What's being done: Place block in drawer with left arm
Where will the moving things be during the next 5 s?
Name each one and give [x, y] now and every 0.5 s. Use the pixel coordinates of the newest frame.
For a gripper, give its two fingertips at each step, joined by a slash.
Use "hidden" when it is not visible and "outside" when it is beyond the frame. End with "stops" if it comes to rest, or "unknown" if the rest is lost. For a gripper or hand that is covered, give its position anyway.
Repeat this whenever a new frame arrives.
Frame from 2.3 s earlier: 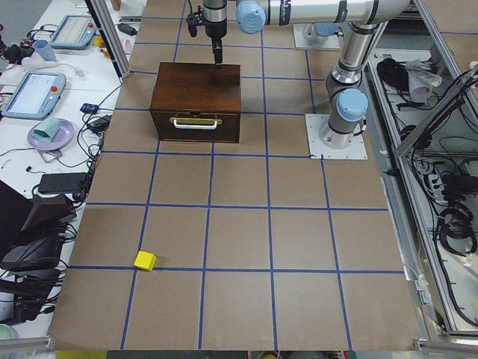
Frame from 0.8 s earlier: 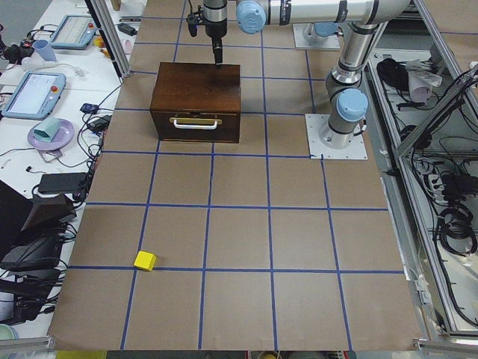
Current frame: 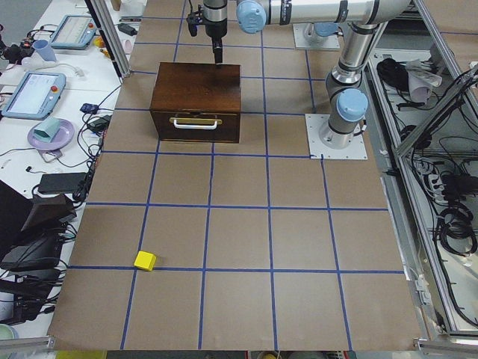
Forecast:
robot's left gripper: [218, 69]/[217, 54] [217, 74]/[216, 59] [215, 86]/[211, 69] [212, 109]/[207, 90] [209, 134]/[208, 113] [200, 143]/[201, 121] [194, 148]/[196, 127] [189, 150]/[191, 128] stops

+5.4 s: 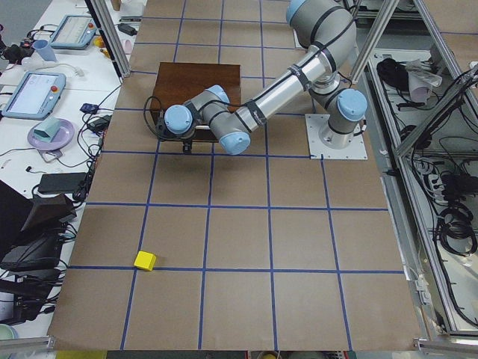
wooden drawer with white handle: [196, 111] [196, 112] [196, 113] [196, 114] [196, 115] [196, 116] [196, 118] [196, 119] [196, 120] stops
robot's left gripper: [190, 147]/[190, 126] [189, 149]/[190, 128] [189, 151]/[190, 129] [189, 152]/[190, 131] [187, 154]/[188, 133] [186, 155]/[188, 134] [185, 156]/[187, 135] [185, 157]/[187, 137] [185, 160]/[187, 139] stops

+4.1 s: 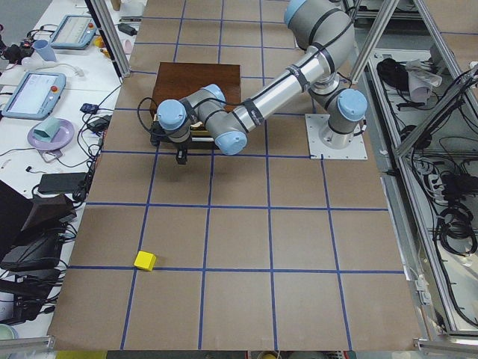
wooden drawer with white handle: [196, 120] [195, 122] [195, 123] [195, 124] [195, 125] [195, 126] [195, 128] [194, 130] stops
robot's left gripper: [185, 160]/[187, 139] [183, 161]/[186, 140] [183, 162]/[186, 141] [182, 163]/[185, 142] [181, 164]/[185, 143] [180, 165]/[184, 145] [180, 168]/[184, 147] [179, 172]/[184, 150] [179, 173]/[183, 152] [179, 175]/[184, 154] [174, 176]/[179, 155]

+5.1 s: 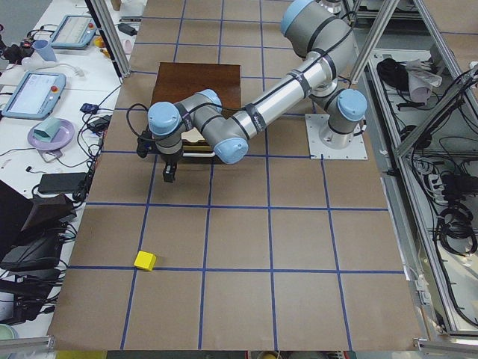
robot's left gripper: [173, 179]/[178, 157] [170, 196]/[175, 173] [168, 207]/[173, 185] [169, 221]/[175, 197] [162, 236]/[169, 212] [152, 252]/[161, 228] [143, 261]/[152, 237] [139, 267]/[149, 244] [139, 271]/[149, 247] [140, 271]/[149, 250] [140, 268]/[146, 254]

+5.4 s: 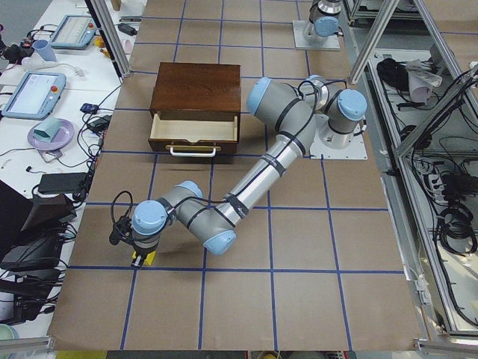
yellow block: [144, 255] [151, 219] [160, 178] [170, 134] [179, 116] [185, 122] [188, 126] [191, 129] [192, 132] stops
robot's left gripper: [140, 262]/[146, 249] [147, 229]/[153, 215] [160, 182]/[163, 168] [171, 137]/[172, 124] [177, 120]/[179, 108] [182, 130]/[186, 119] [188, 135]/[191, 124] [191, 138]/[193, 127] [190, 140]/[193, 129] [190, 140]/[192, 129] [192, 138]/[196, 119]

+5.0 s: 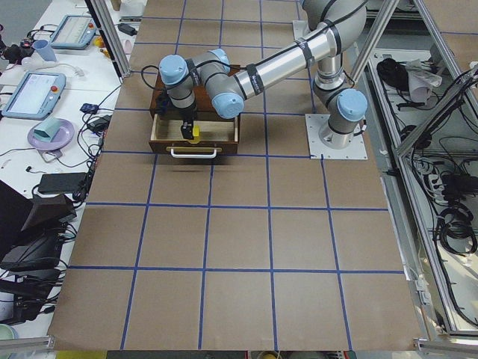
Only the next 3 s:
robot's left gripper: [192, 139]/[196, 120] [193, 126]/[196, 107] [194, 99]/[195, 81] [205, 71]/[204, 56] [218, 71]/[217, 56] [221, 69]/[221, 54] [222, 69]/[221, 54]

